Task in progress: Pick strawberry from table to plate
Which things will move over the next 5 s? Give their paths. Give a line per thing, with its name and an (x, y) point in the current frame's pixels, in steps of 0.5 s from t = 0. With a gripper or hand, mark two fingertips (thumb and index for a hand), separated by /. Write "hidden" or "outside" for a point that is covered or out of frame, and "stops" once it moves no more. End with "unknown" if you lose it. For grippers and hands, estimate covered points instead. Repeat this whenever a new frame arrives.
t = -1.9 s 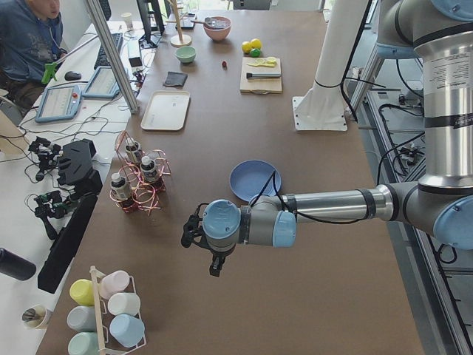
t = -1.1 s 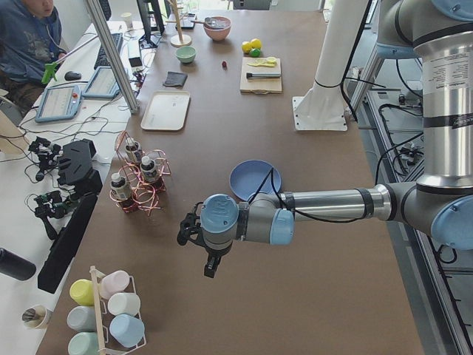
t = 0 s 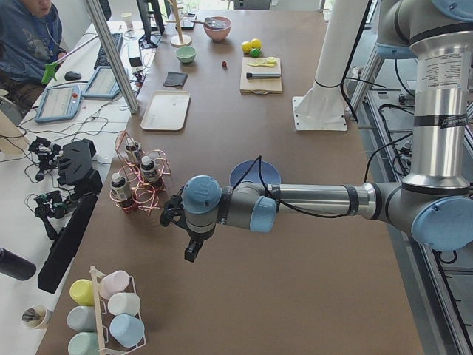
blue plate: (255, 180) (255, 180) (255, 180) (255, 180) (255, 180) (255, 180) (253, 173) (248, 158) (239, 129) (232, 109) (230, 108)
hand on the left: outside outside outside outside outside outside outside (26, 88)/(25, 93) (35, 89)/(33, 95) (42, 89)/(40, 96) (43, 89)/(40, 96)
robot's left gripper: (193, 254)/(205, 229) (191, 241)/(205, 217) (197, 221)/(209, 200) (218, 216)/(227, 196) (235, 209)/(242, 190) (239, 208)/(246, 192) (244, 200)/(245, 197) (238, 176)/(238, 175) (226, 137)/(226, 136) (225, 125)/(226, 124) (223, 124)/(224, 122)

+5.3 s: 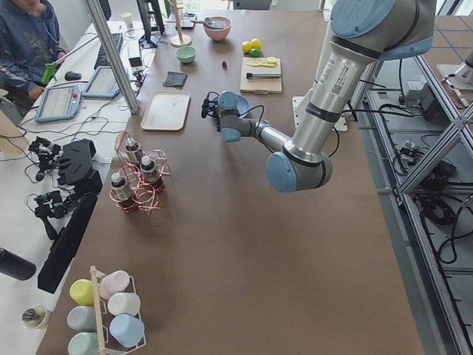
hand on the left: (43, 89)/(41, 96) (43, 89)/(41, 96) (35, 62)/(35, 63) (27, 31)/(29, 26) (21, 12)/(25, 4) (19, 11)/(24, 3) (17, 11)/(24, 3) (16, 11)/(22, 3) (36, 62)/(37, 64) outside outside
robot's left gripper: (218, 129)/(220, 119) (200, 149)/(207, 132) (181, 191)/(194, 174) (172, 237)/(189, 217) (183, 258)/(197, 234) (189, 262)/(201, 237) (191, 262)/(203, 237) (192, 264)/(204, 239) stops
robot's right gripper: (237, 8)/(237, 2) (229, 11)/(230, 5) (222, 23)/(224, 17) (221, 30)/(222, 24) (220, 40)/(221, 33) (220, 53)/(222, 46) (219, 62)/(220, 55) (220, 64)/(222, 57) (221, 66)/(223, 59) stops

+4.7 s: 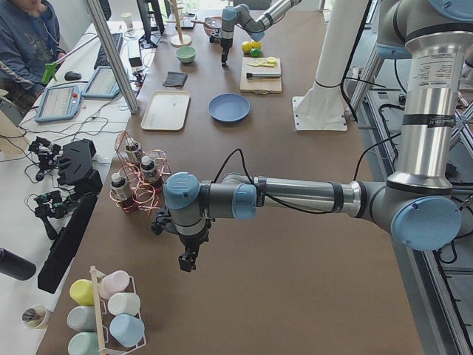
red strawberry: (224, 64) (222, 66) (220, 67) (222, 75) (228, 91) (229, 100) (228, 107) stops
robot's left gripper: (193, 267)/(205, 242) (193, 267)/(205, 242) (193, 267)/(205, 242) (195, 267)/(207, 242) (195, 268)/(207, 242) (199, 270)/(210, 244) (202, 272)/(213, 246) (202, 272)/(213, 246) (203, 273)/(214, 247) (205, 275)/(215, 249) (207, 276)/(217, 250)
robot's right gripper: (222, 67)/(224, 62) (222, 67)/(223, 64) (219, 67)/(220, 65) (217, 79)/(219, 76) (228, 98)/(229, 96) (228, 106)/(230, 103) (226, 109)/(227, 106) (225, 110)/(227, 107) (225, 111)/(227, 108) (222, 104)/(228, 95) (220, 76)/(224, 65)

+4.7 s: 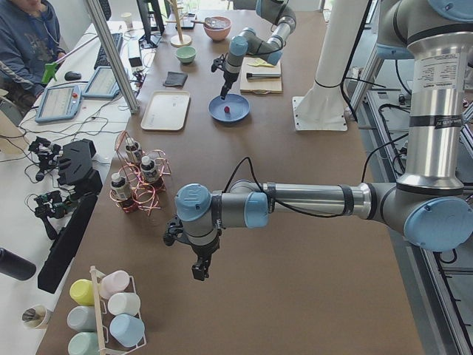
hand on the right: (62, 53)/(59, 58) (62, 53)/(59, 58) (62, 53)/(59, 58) (60, 56)/(57, 61) (57, 61)/(54, 65) (50, 65)/(48, 68) (43, 67)/(41, 70) (42, 68)/(40, 71) (42, 68)/(40, 71) (40, 66)/(37, 70) (35, 62)/(32, 66)
robot's right gripper: (221, 95)/(226, 85) (221, 62)/(223, 51) (221, 35)/(220, 25) (228, 13)/(227, 5) (240, 7)/outside stops

